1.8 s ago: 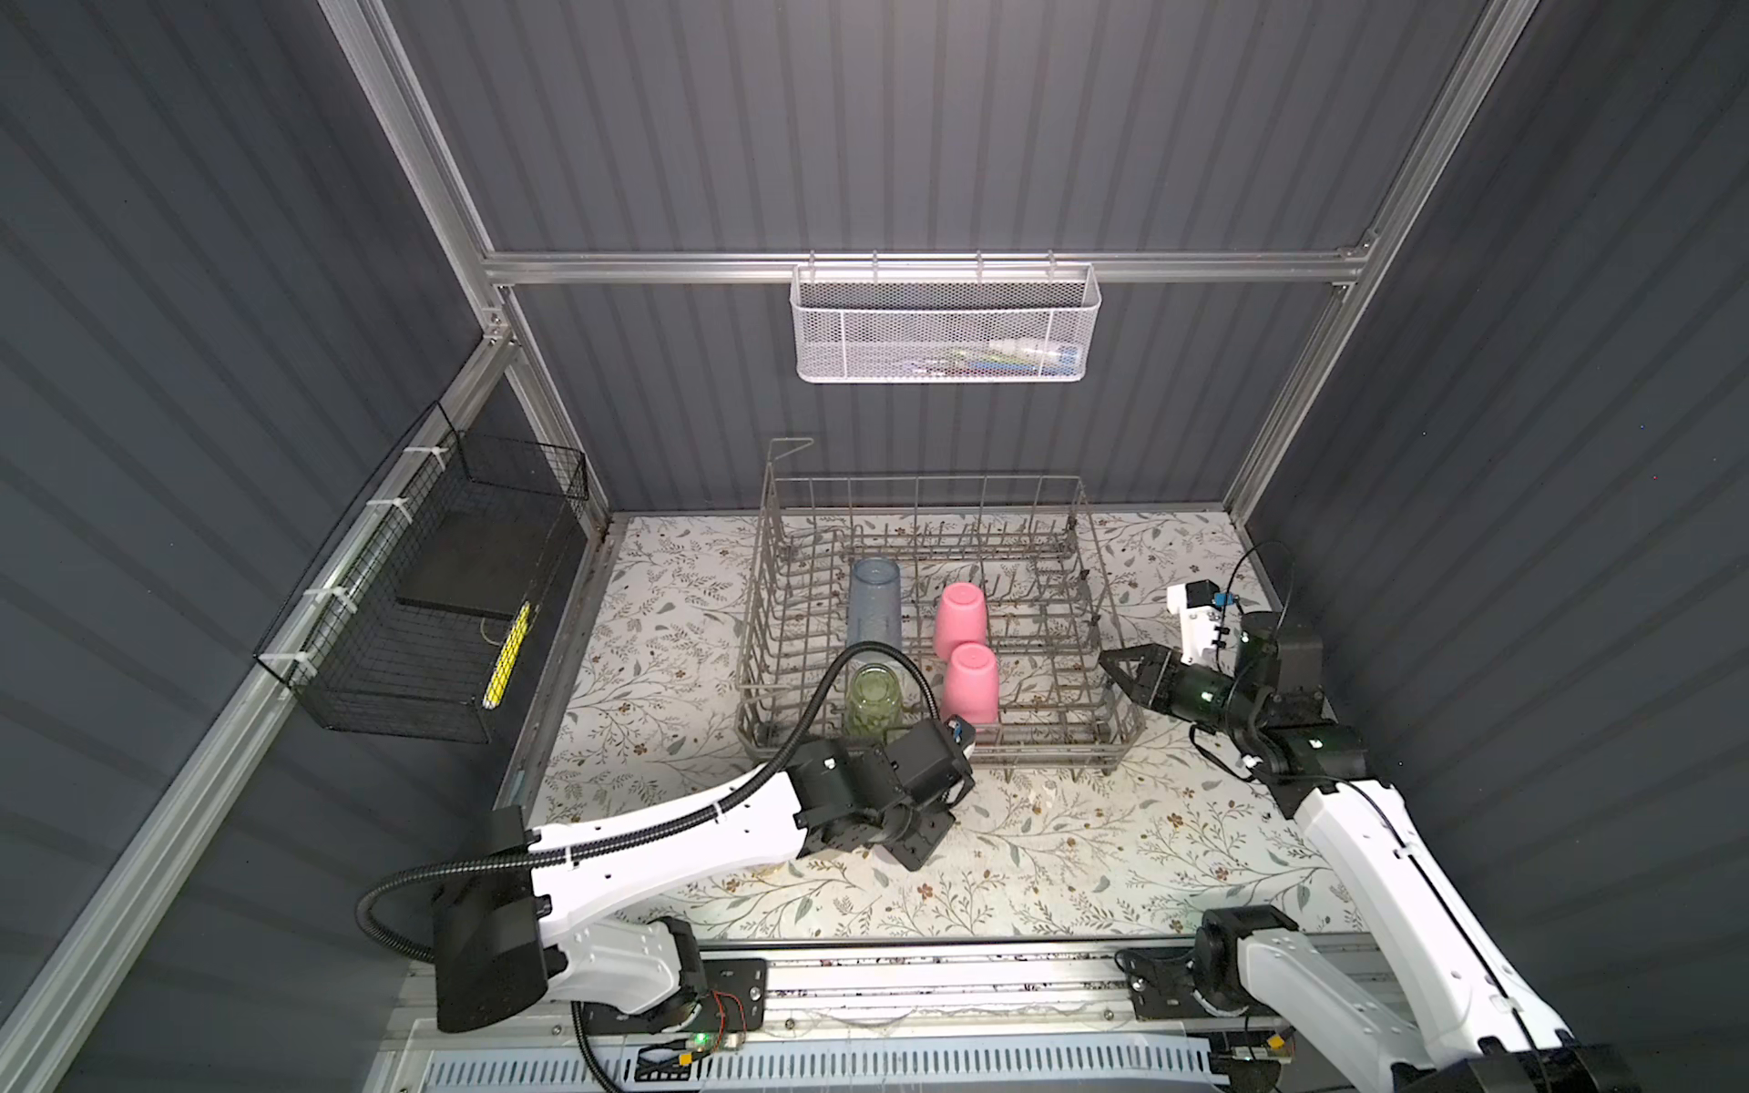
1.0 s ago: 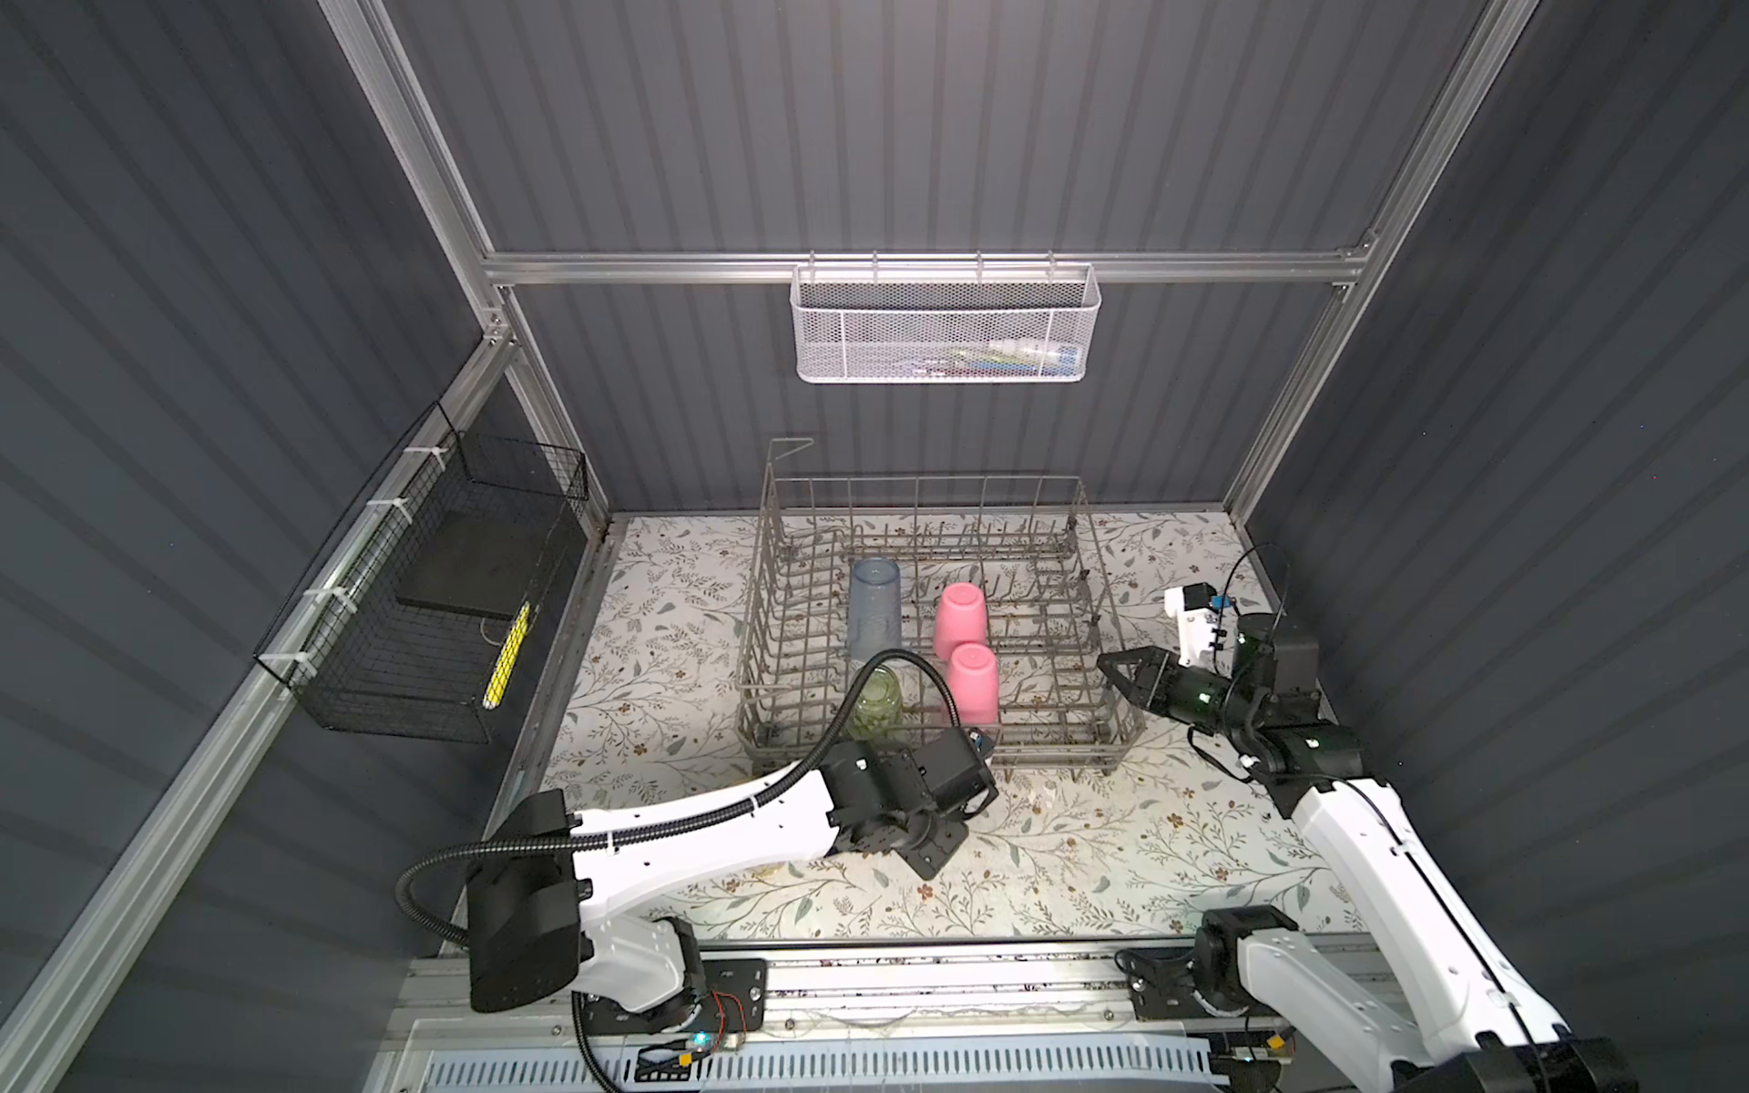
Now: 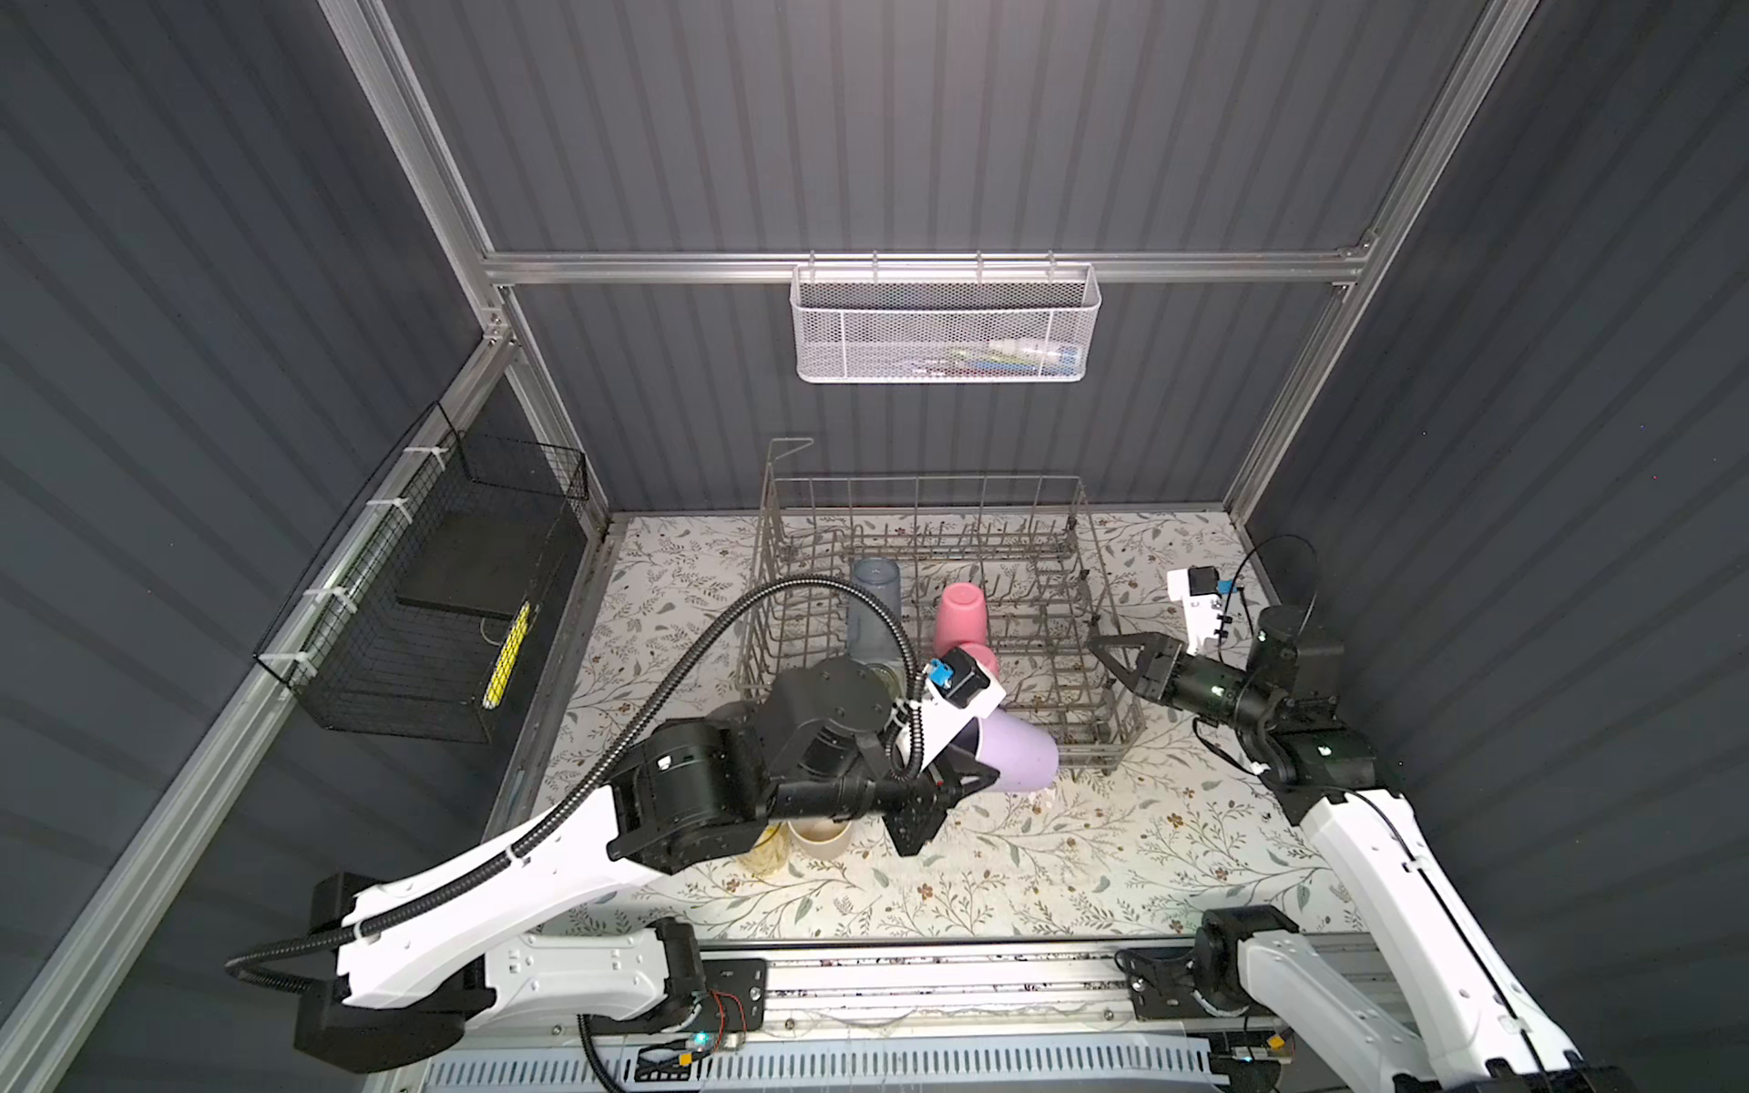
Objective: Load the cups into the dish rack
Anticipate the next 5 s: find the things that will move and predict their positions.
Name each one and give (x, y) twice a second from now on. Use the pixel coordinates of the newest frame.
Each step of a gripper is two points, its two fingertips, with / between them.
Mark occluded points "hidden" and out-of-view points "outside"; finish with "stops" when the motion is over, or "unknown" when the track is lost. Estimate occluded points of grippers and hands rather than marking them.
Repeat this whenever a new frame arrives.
purple cup: (1006, 751) (967, 637) (961, 581) (983, 576) (990, 585) (992, 601) (994, 610) (993, 615) (1006, 613) (1046, 607) (1072, 611)
robot's left gripper: (991, 770)/(994, 775) (955, 666)/(958, 670) (940, 583)/(941, 584) (956, 572)/(956, 573) (955, 585)/(955, 585) (959, 597)/(959, 598) (962, 608)/(962, 609) (963, 615)/(963, 616) (956, 618)/(956, 627) (938, 625)/(942, 640) (933, 639)/(939, 655)
robot's right gripper: (1090, 643)/(1095, 645) (1083, 634)/(1087, 634) (1081, 645)/(1080, 642) (1078, 626)/(1066, 629) (1055, 629)/(1041, 628) (1029, 623)/(1023, 621) (1020, 617)/(1016, 618) (1011, 619)/(1009, 619) (1020, 620)/(1019, 620) (1065, 599)/(1083, 598) (1088, 587)/(1131, 590)

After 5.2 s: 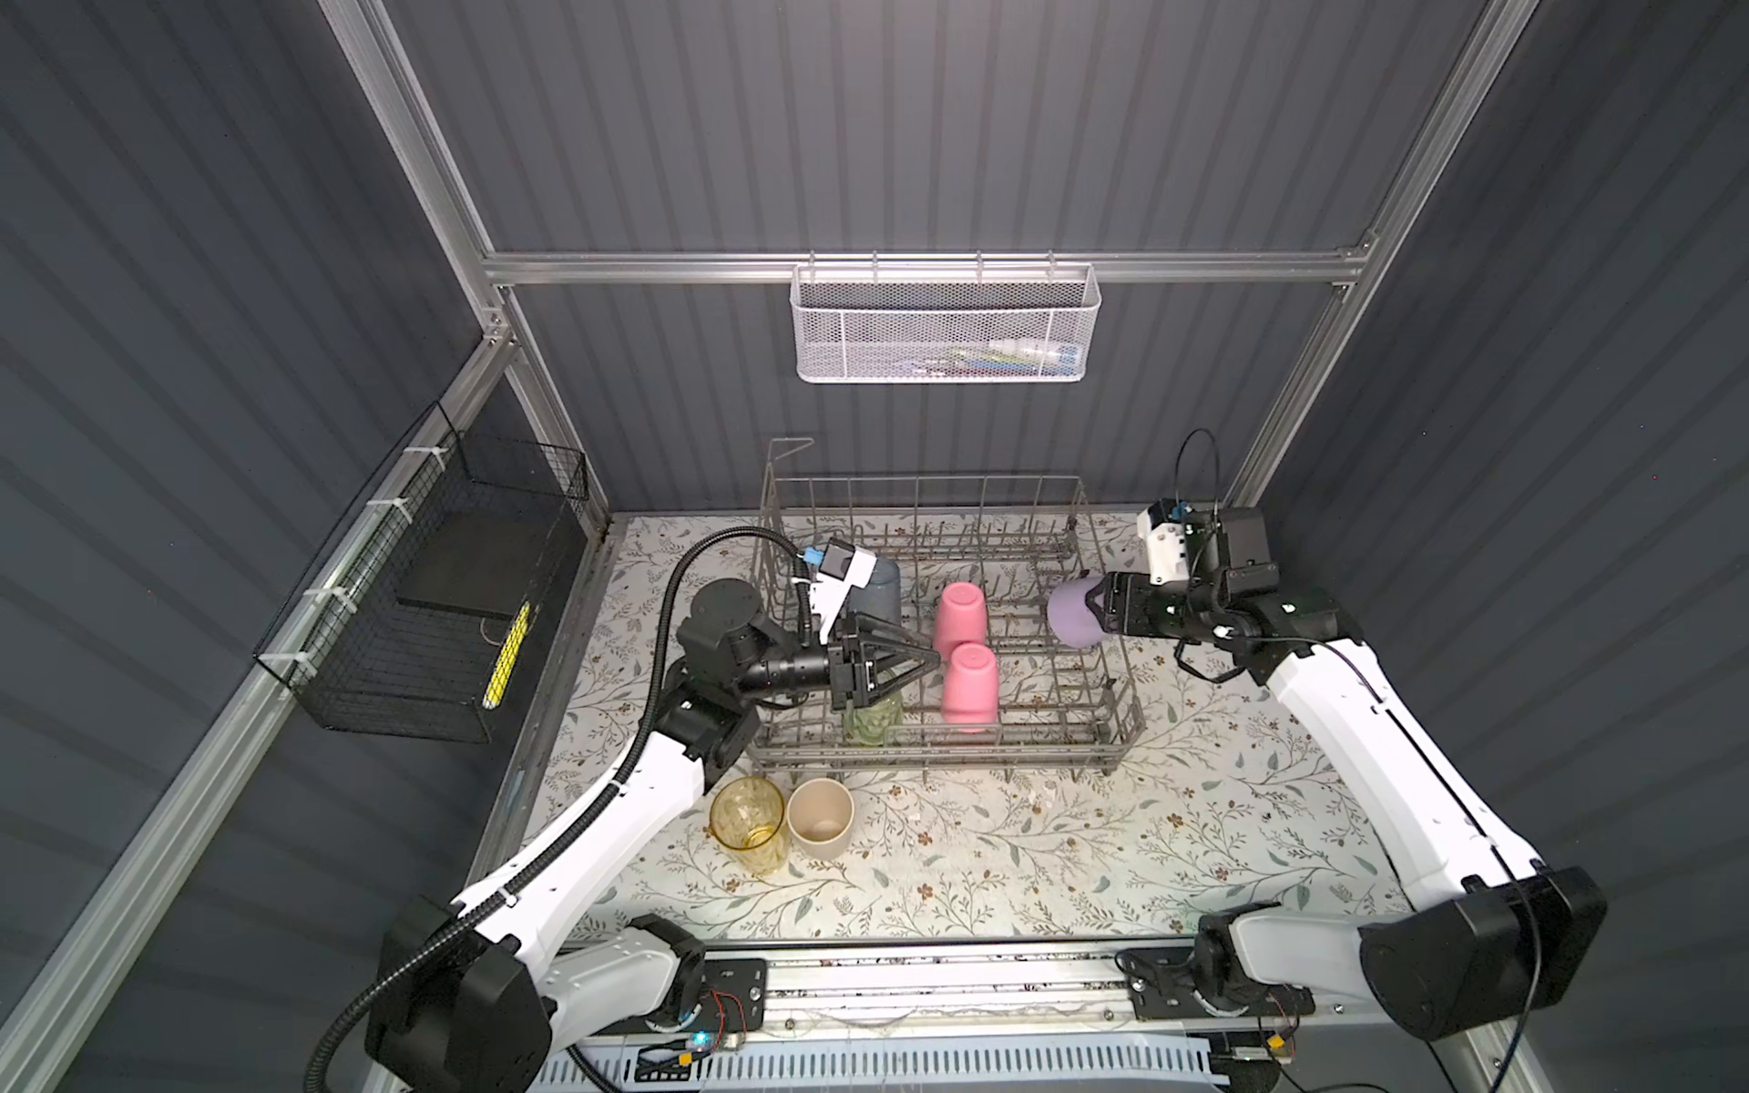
purple cup: (1082, 612) (1075, 617) (1067, 618) (1060, 619) (1057, 623) stops
robot's left gripper: (932, 643)/(938, 660) (931, 647)/(938, 663) (931, 648)/(938, 663) (931, 650)/(938, 665) (931, 655)/(937, 669) (930, 657)/(937, 671) (928, 660)/(935, 675) (921, 664)/(929, 680) (879, 681)/(896, 699) (846, 723)/(870, 735) (852, 774)/(877, 788)
robot's right gripper: (1091, 596)/(1136, 598) (1079, 598)/(1123, 599) (1068, 593)/(1113, 593) (1059, 596)/(1103, 596) (1049, 602)/(1092, 602) (1041, 607)/(1083, 606) (1034, 606)/(1087, 605) (1043, 573)/(1103, 573) (1060, 580)/(1122, 576) (1053, 593)/(1112, 586) (1047, 603)/(1106, 596)

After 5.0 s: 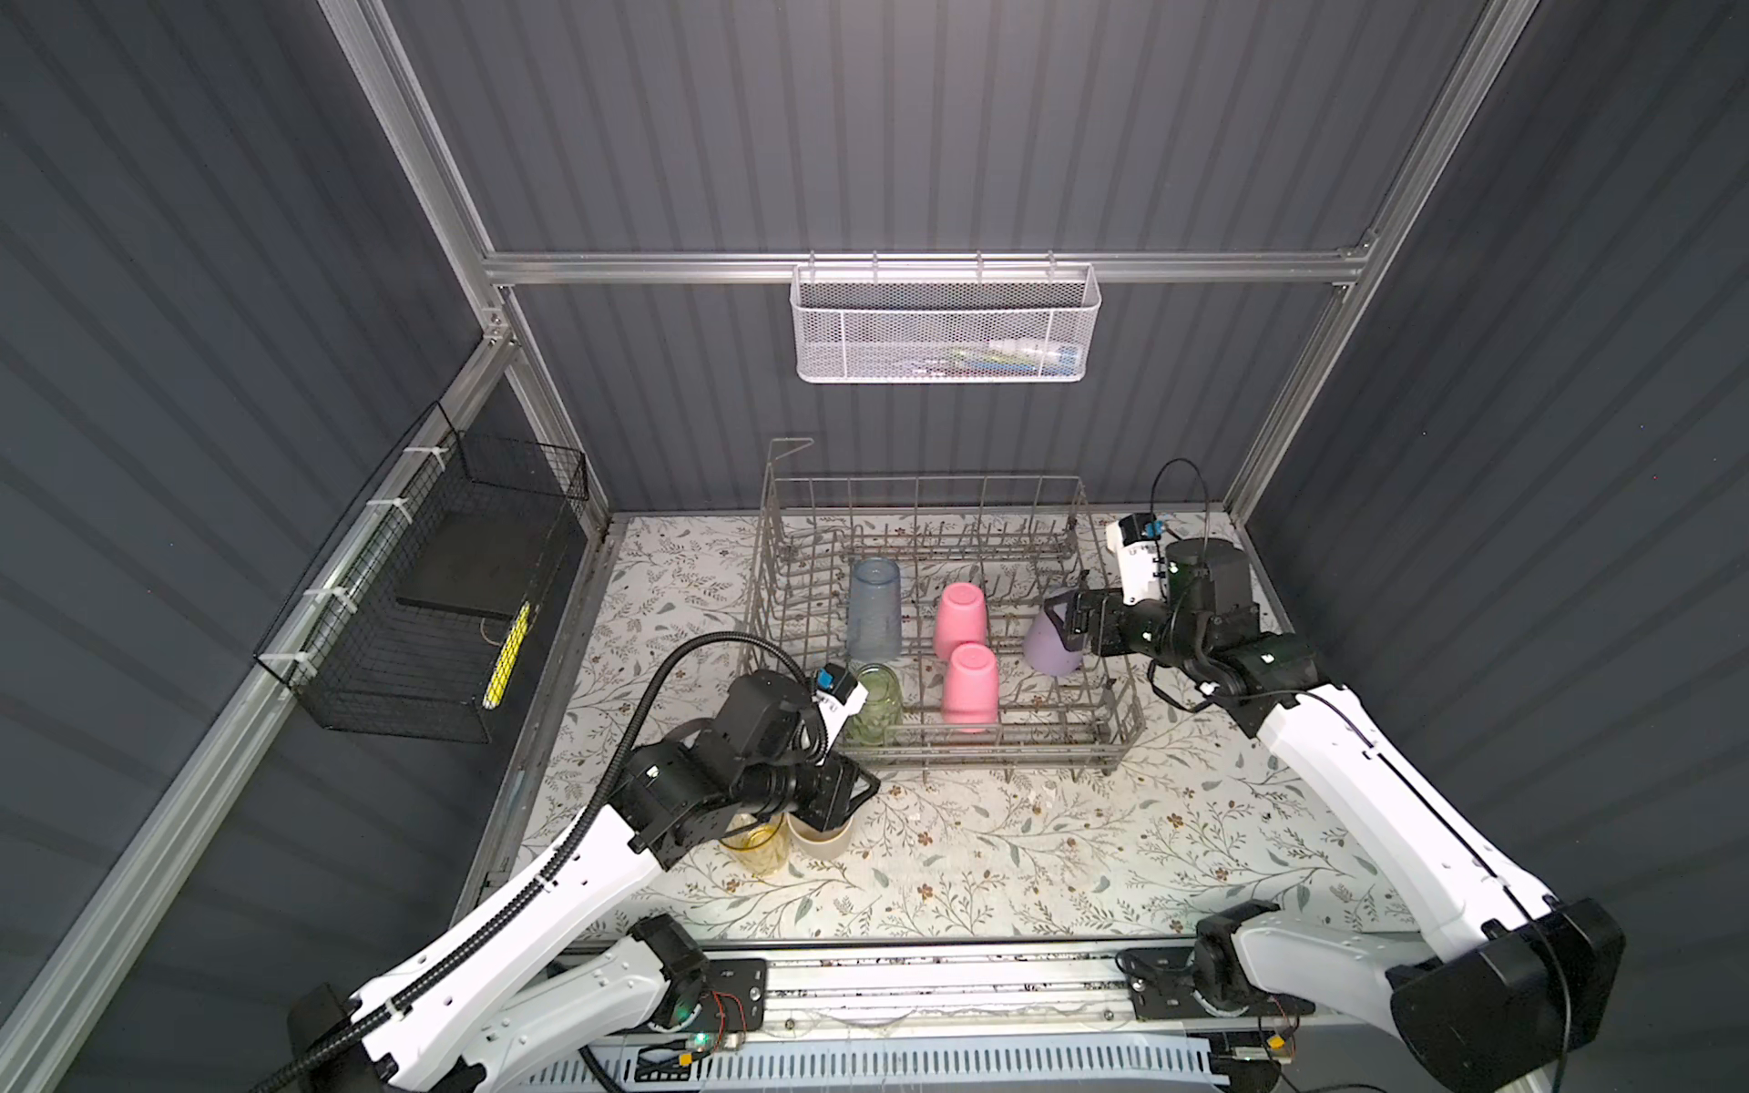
beige cup: (820, 817) hidden hidden hidden hidden hidden hidden (885, 700) (917, 672) (970, 627) (999, 616)
robot's left gripper: (852, 774)/(877, 788) (840, 807)/(867, 821) (837, 815)/(867, 828) (839, 824)/(857, 831) (850, 831)/(856, 834) (862, 811)/(866, 812) (842, 792)/(845, 794) (856, 743)/(859, 746) (942, 706)/(945, 709) (952, 630)/(953, 631) (971, 620)/(971, 620)
robot's right gripper: (1047, 603)/(1106, 596) (1046, 608)/(1104, 601) (1044, 611)/(1102, 604) (1043, 611)/(1101, 604) (1041, 612)/(1099, 606) (1040, 613)/(1097, 606) (1037, 611)/(1091, 605) (1033, 602)/(1064, 593) (1029, 624)/(1037, 616) (1058, 620)/(1058, 616) (1056, 613)/(1039, 618)

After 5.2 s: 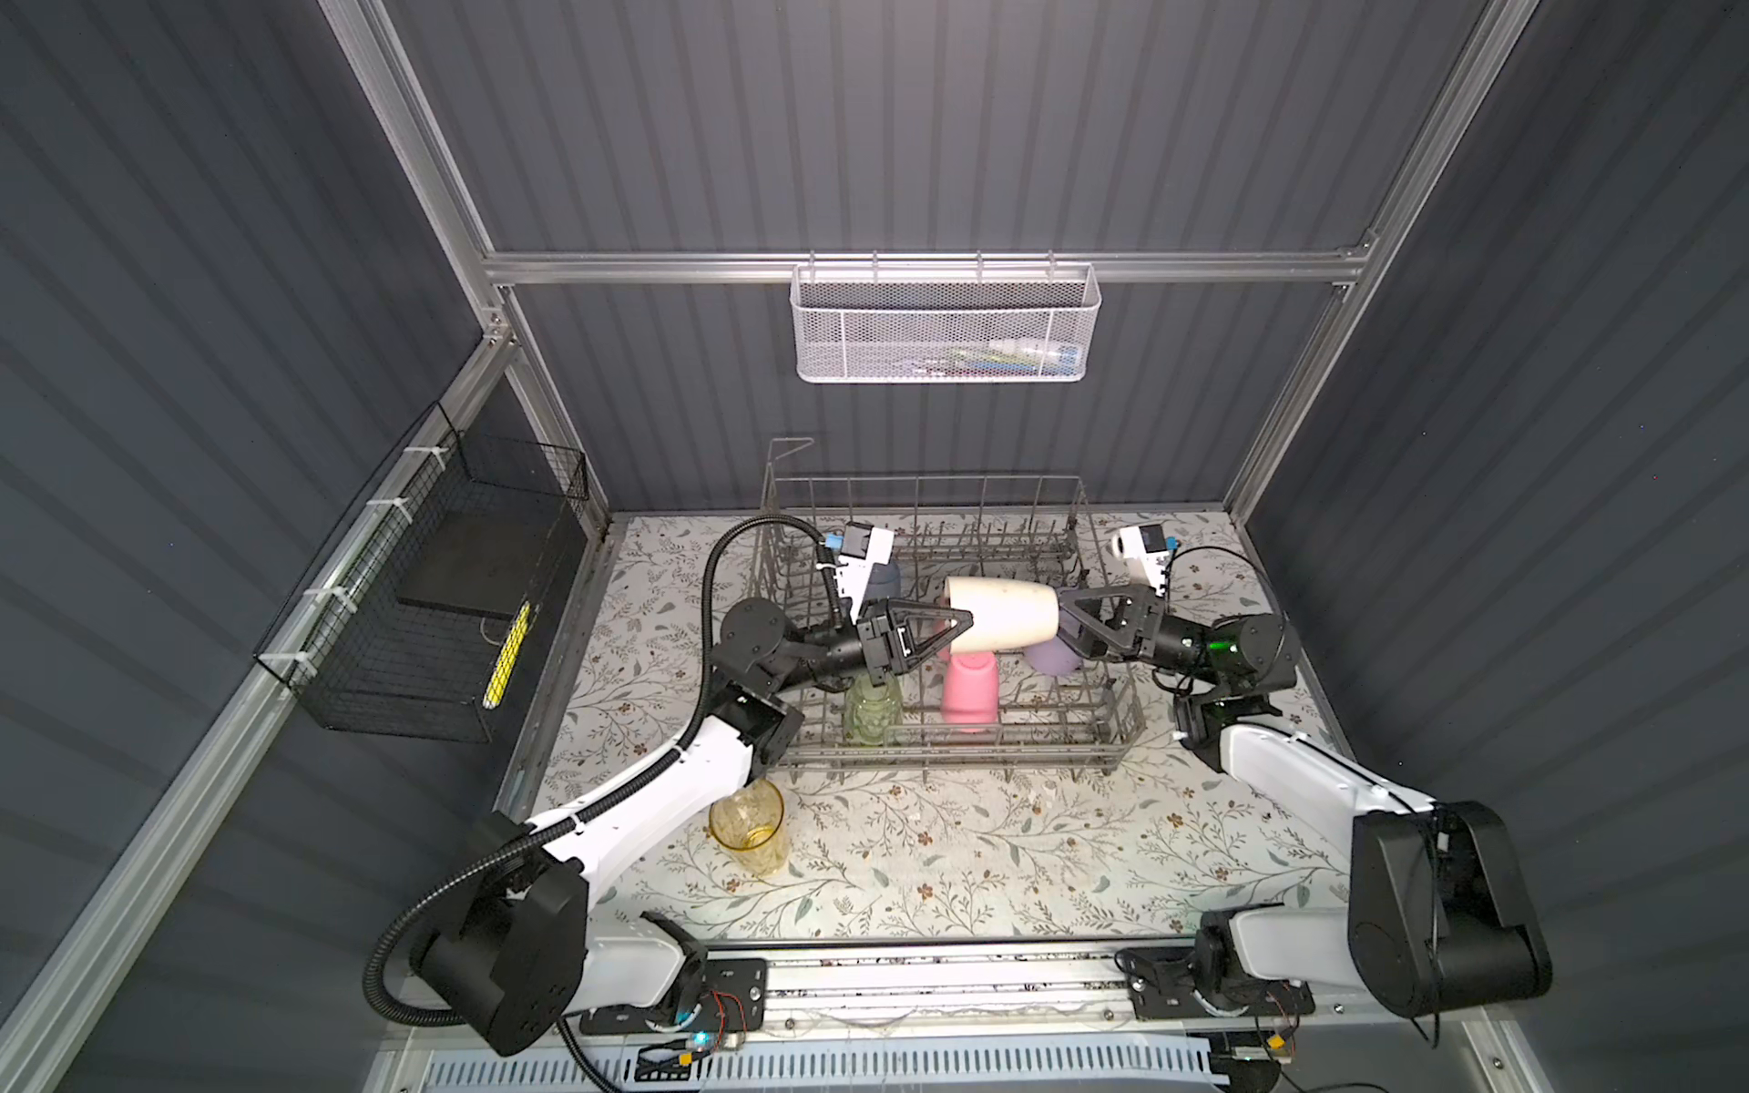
beige cup: (1000, 612) (995, 612) (993, 615) (996, 620) (996, 624) (998, 626) (1033, 611) (1063, 622) (1077, 657) (1080, 682) (1070, 691)
robot's left gripper: (969, 616)/(969, 618) (963, 616)/(964, 617) (962, 618)/(962, 619) (963, 620)/(964, 621) (964, 627)/(964, 628) (962, 627)/(964, 632) (946, 629)/(951, 643) (926, 648)/(936, 666) stops
robot's right gripper: (1056, 613)/(1036, 617) (1058, 616)/(1034, 618) (1036, 628)/(1014, 630) (1014, 637)/(1001, 634) (1005, 635)/(995, 635) (1002, 634)/(994, 635) (1039, 618)/(1041, 620) (1074, 642)/(1110, 644) (1085, 664)/(1131, 662) (1069, 673)/(1114, 669) (1061, 681)/(1106, 676)

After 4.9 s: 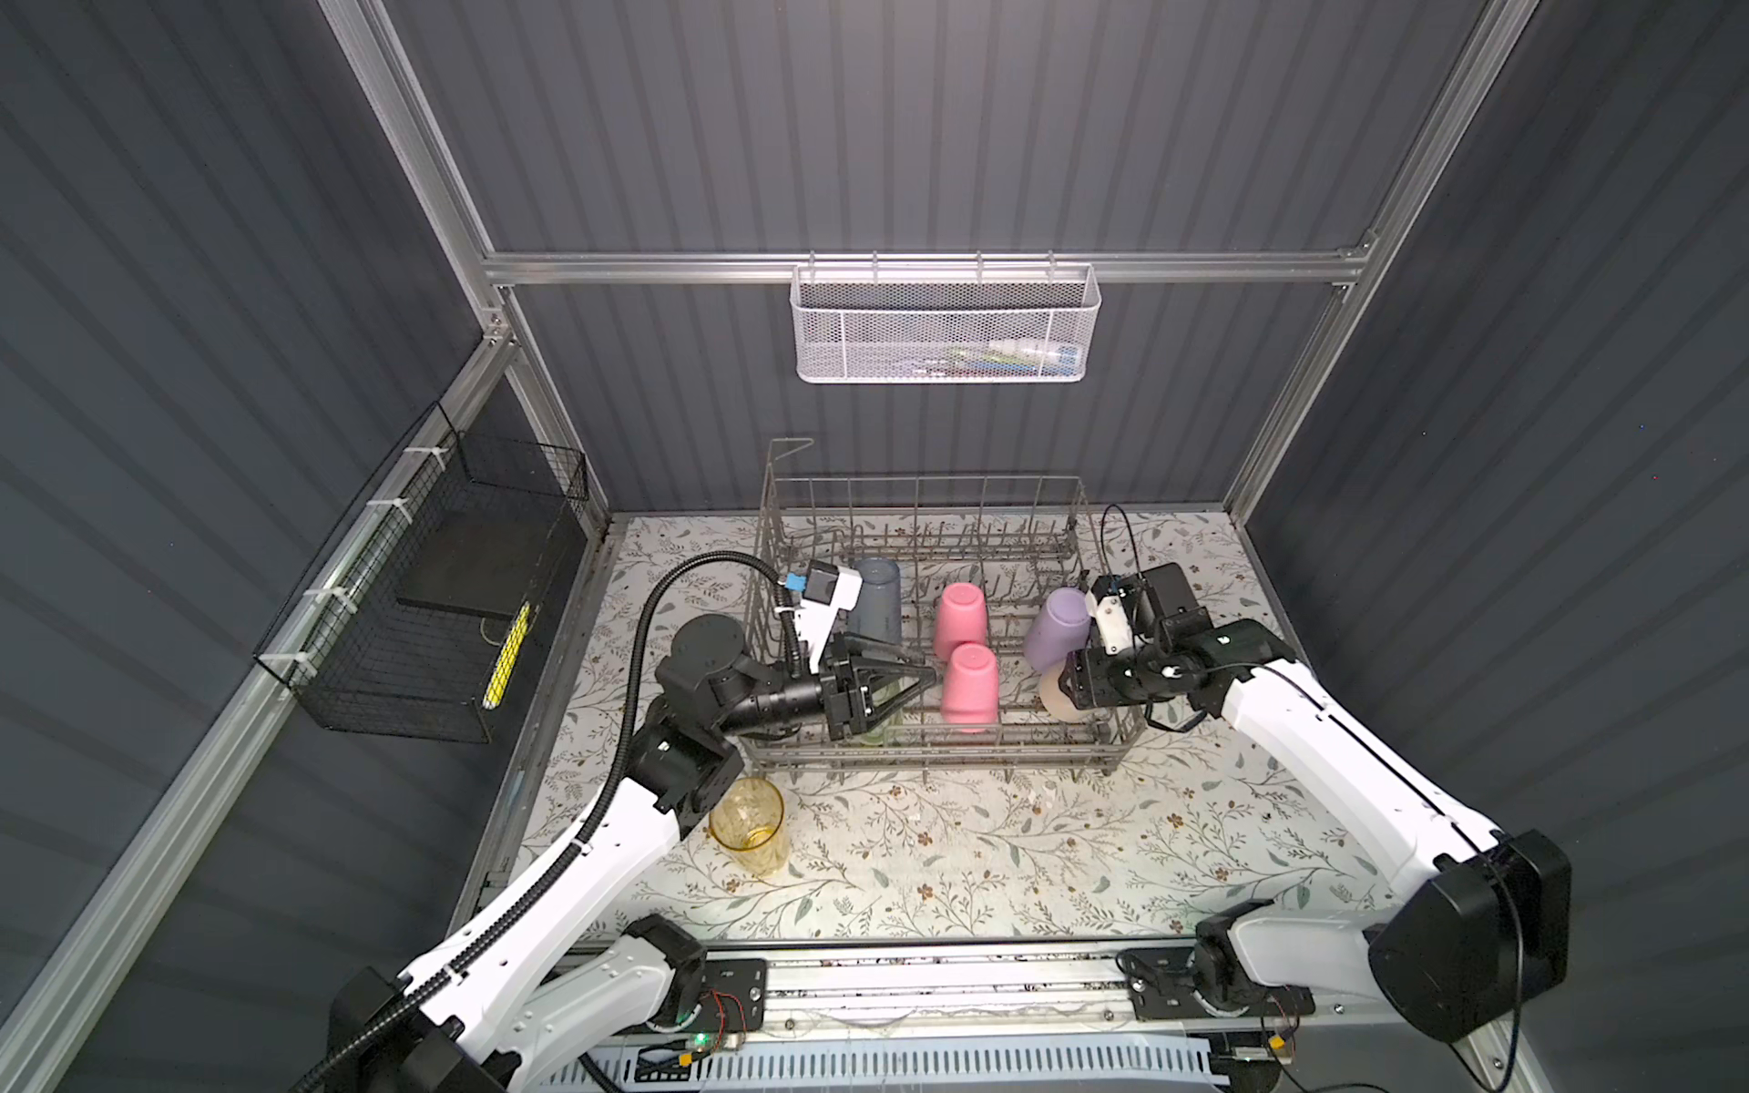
robot's left gripper: (923, 657)/(933, 674) (923, 657)/(932, 674) (923, 657)/(932, 675) (923, 662)/(932, 678) (923, 664)/(932, 680) (920, 665)/(930, 682) (906, 671)/(918, 686) (784, 704)/(808, 709) (698, 738)/(729, 731) (718, 696)/(754, 683) (700, 653)/(735, 634)
robot's right gripper: (1063, 679)/(1108, 674) (1055, 686)/(1100, 680) (1046, 685)/(1090, 677) (1043, 691)/(1087, 682) (1042, 692)/(1093, 682) (1067, 672)/(1123, 664) (1073, 647)/(1129, 638) (1057, 639)/(1110, 629) (962, 707)/(997, 663) (867, 815)/(880, 756) (799, 877)/(801, 817)

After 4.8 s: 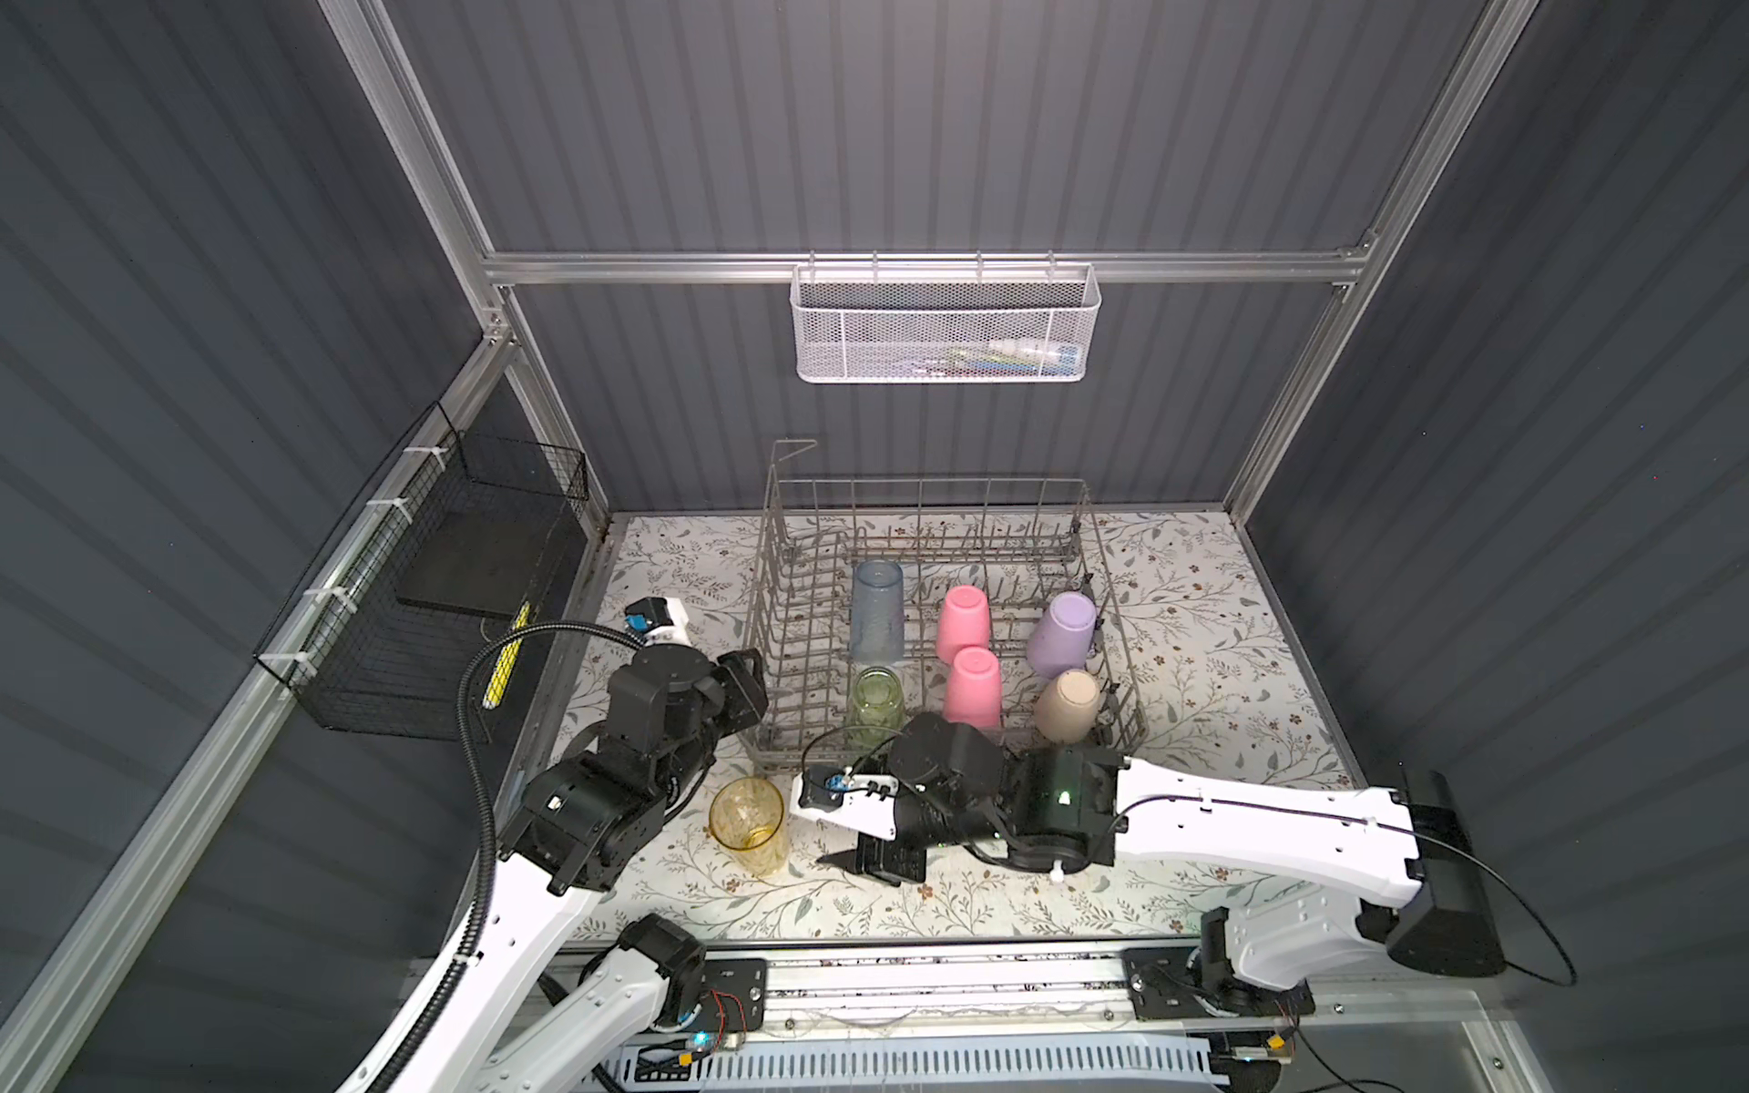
yellow translucent tumbler: (749, 822) (749, 822) (749, 822) (749, 822) (749, 822) (749, 822) (761, 816) (783, 768) (819, 703) (845, 645) (855, 637)
robot's left gripper: (720, 670)/(756, 654) (683, 642)/(722, 620) (656, 631)/(689, 604) (656, 635)/(685, 609) (658, 633)/(684, 607) (658, 635)/(683, 610) (657, 636)/(681, 610) (677, 623)/(703, 598) (699, 590)/(729, 576) (776, 595)/(798, 598) (797, 595)/(814, 608)
robot's right gripper: (821, 854)/(827, 795) (774, 896)/(773, 842) (743, 892)/(741, 852) (742, 854)/(742, 821) (747, 858)/(746, 827) (746, 858)/(745, 837) (755, 858)/(755, 854) (806, 786)/(807, 782) (872, 711)/(871, 709) (896, 652)/(895, 651) (908, 644)/(906, 643)

